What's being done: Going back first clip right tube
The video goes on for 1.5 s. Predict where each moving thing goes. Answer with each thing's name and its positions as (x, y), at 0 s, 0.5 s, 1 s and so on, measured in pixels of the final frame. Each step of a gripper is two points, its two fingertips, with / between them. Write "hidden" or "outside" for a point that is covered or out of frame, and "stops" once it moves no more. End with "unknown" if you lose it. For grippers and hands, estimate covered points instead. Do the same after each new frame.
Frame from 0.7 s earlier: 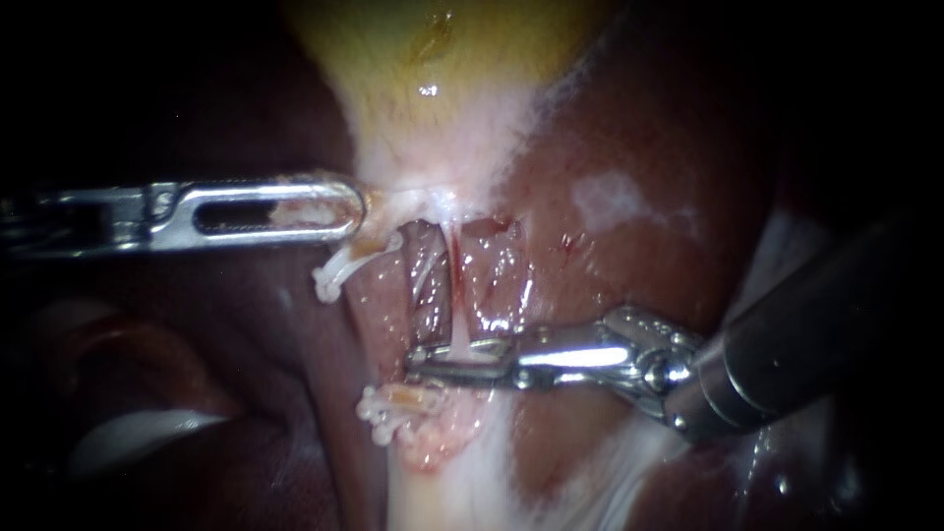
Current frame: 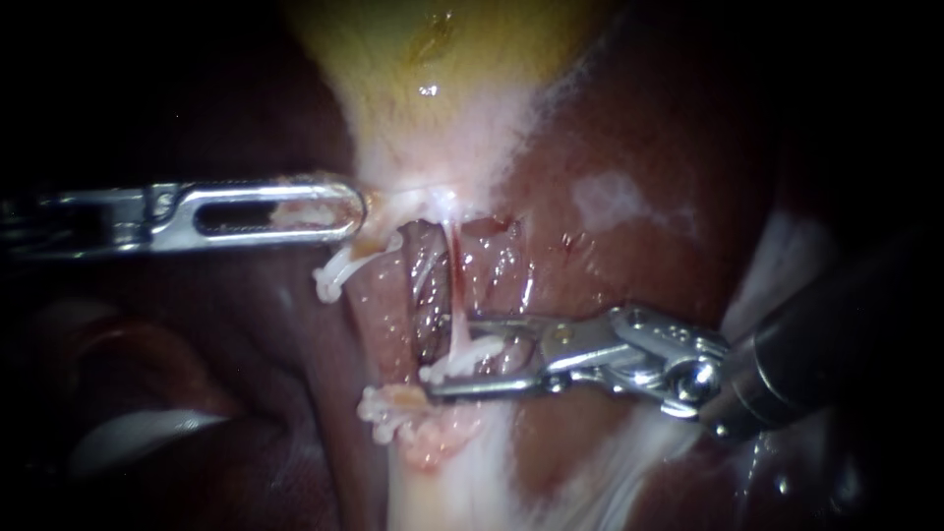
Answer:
white surgical clip: (354, 265) (356, 266) (364, 270) (401, 285)
left gripper: (364, 211)/(360, 215) (365, 211)/(361, 215) (378, 217)/(373, 221) (447, 233)/(441, 236)
right gripper: (445, 320)/(429, 391) (505, 298)/(501, 382) (602, 248)/(603, 345) (602, 252)/(603, 348)

